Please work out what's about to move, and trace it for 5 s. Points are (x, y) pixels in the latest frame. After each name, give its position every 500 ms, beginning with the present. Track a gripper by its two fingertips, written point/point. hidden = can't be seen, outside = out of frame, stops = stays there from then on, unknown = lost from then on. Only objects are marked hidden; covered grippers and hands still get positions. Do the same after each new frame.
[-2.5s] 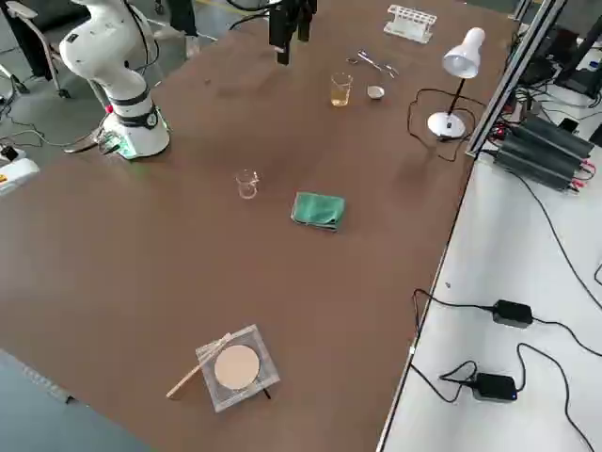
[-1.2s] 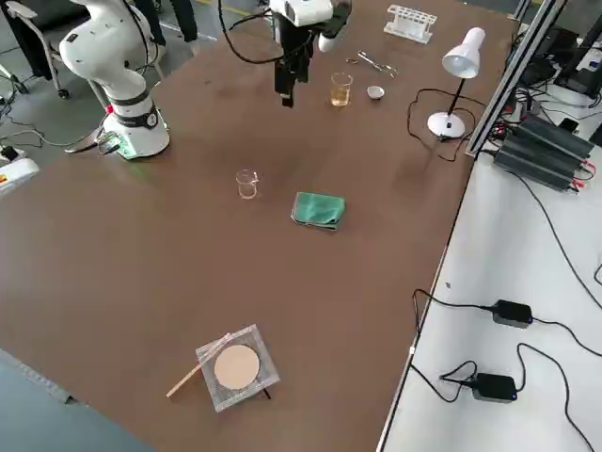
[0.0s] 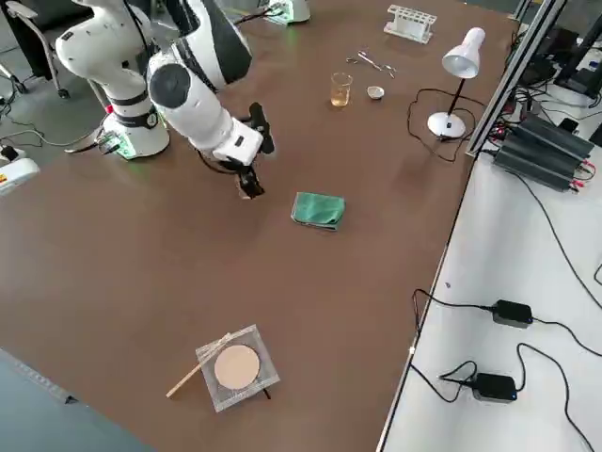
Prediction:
robot's left gripper: outside outside outside outside outside/(424, 4) (408, 2)/(420, 6) (409, 3)/(421, 6) (411, 4)/(419, 6) (413, 4)/(418, 5) (415, 2)/(419, 3) outside
robot's right gripper: (260, 192)/(251, 162) (263, 197)/(246, 171) (257, 200)/(237, 179) (250, 192)/(225, 176) (248, 194)/(222, 181) (251, 197)/(225, 186) (257, 193)/(230, 183) stops

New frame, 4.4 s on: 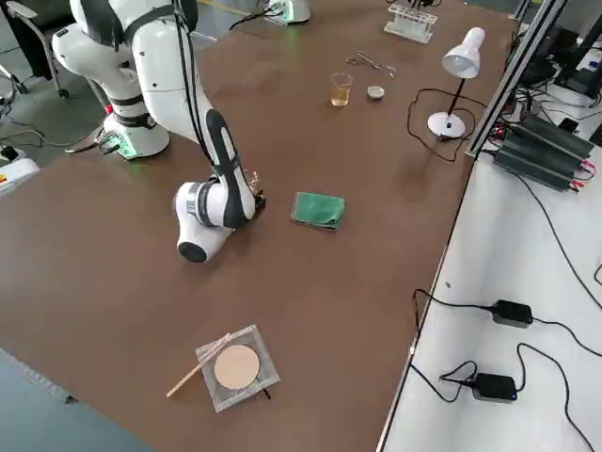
thin glass stirring rod: (413, 15) (414, 10) (415, 6) (415, 5) (415, 5) (412, 13) (409, 20) (401, 29) (389, 38) (373, 49) (358, 59)
robot's left gripper: (414, 3)/(419, 4) outside outside outside outside outside (410, 17)/(414, 20) (393, 35)/(398, 38) (383, 42)/(387, 44) (365, 48)/(370, 51) (361, 56)/(365, 58)
robot's right gripper: (260, 192)/(235, 183) (261, 192)/(235, 183) (260, 192)/(235, 182) (261, 189)/(236, 180) (260, 189)/(237, 180) (260, 188)/(238, 179) (260, 186)/(242, 178) (260, 185)/(244, 179) (259, 184)/(246, 179) (260, 182)/(248, 177) (264, 176)/(252, 171)

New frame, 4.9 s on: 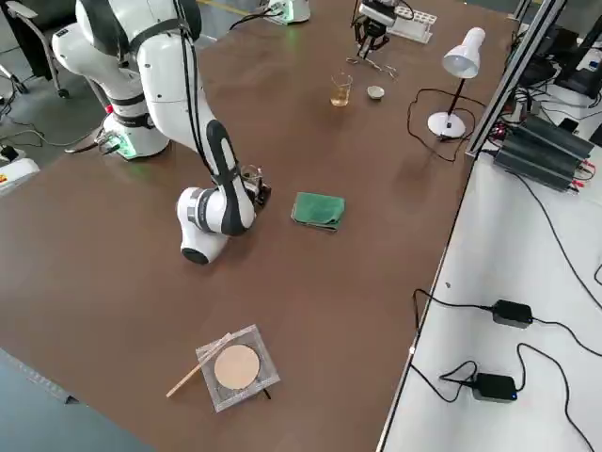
small clear glass beaker: (251, 178) (272, 163) (293, 148) (302, 141) (308, 136) stops
thin glass stirring rod: (358, 58) (356, 62) (353, 65) (352, 67) (351, 68) (348, 70) stops
robot's left gripper: (360, 54)/(364, 56) (359, 62)/(364, 63) (352, 65)/(357, 66) (352, 66)/(357, 67) (351, 66)/(356, 67) stops
robot's right gripper: (262, 178)/(250, 173) (276, 166)/(265, 161) (302, 147)/(291, 142) (316, 135)/(305, 131) stops

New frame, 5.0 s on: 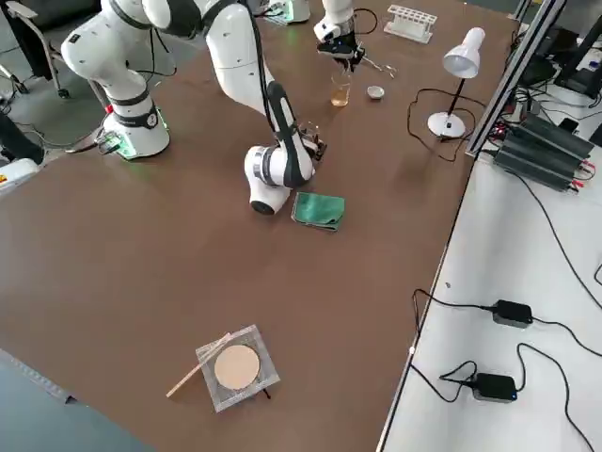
small clear glass beaker: (309, 135) (309, 135) (312, 130) (315, 127) (318, 123) (320, 121) (321, 118) (322, 117) (322, 116) (324, 110) (327, 102)
thin glass stirring rod: (345, 73) (346, 73) (354, 64) (354, 62) (354, 60) (354, 60) (351, 63) (352, 62) (353, 61) (377, 46) (415, 23)
robot's left gripper: (347, 69)/(352, 69) (347, 70)/(351, 71) (352, 66)/(357, 66) (355, 63)/(359, 63) (350, 63)/(354, 64) (351, 62)/(356, 62) (350, 64)/(355, 64) (350, 66)/(355, 67) (352, 65)/(357, 65) (376, 48)/(381, 48) (418, 16)/(424, 17)
robot's right gripper: (318, 134)/(307, 129) (318, 134)/(307, 129) (320, 129)/(310, 124) (324, 124)/(313, 119) (326, 120)/(316, 115) (328, 118)/(318, 113) (329, 117)/(319, 111) (329, 116)/(319, 110) (330, 116)/(320, 110) (329, 115)/(320, 109) (335, 103)/(326, 96)

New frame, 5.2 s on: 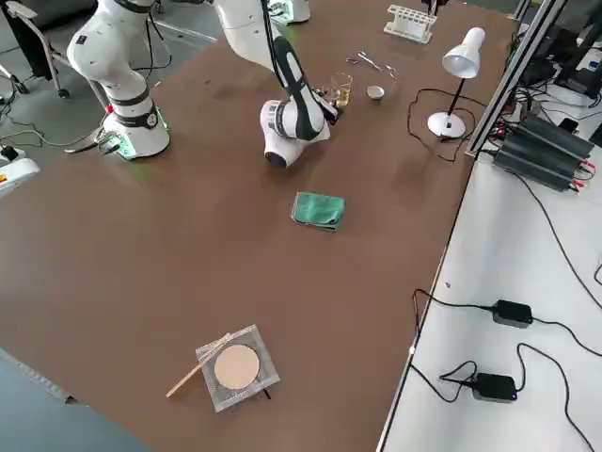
small clear glass beaker: (328, 98) (334, 80) (339, 62) (339, 52) (336, 50) (333, 51) (332, 53) stops
robot's left gripper: (431, 11)/(436, 11) outside outside outside outside outside outside outside outside outside outside
robot's right gripper: (336, 98)/(327, 90) (341, 81)/(333, 73) (345, 63)/(339, 54) (344, 53)/(339, 43) (342, 50)/(338, 40) (337, 54)/(334, 43) (335, 54)/(333, 43) (334, 56)/(333, 45) (334, 57)/(334, 46) (337, 57)/(337, 45) (339, 56)/(340, 45)

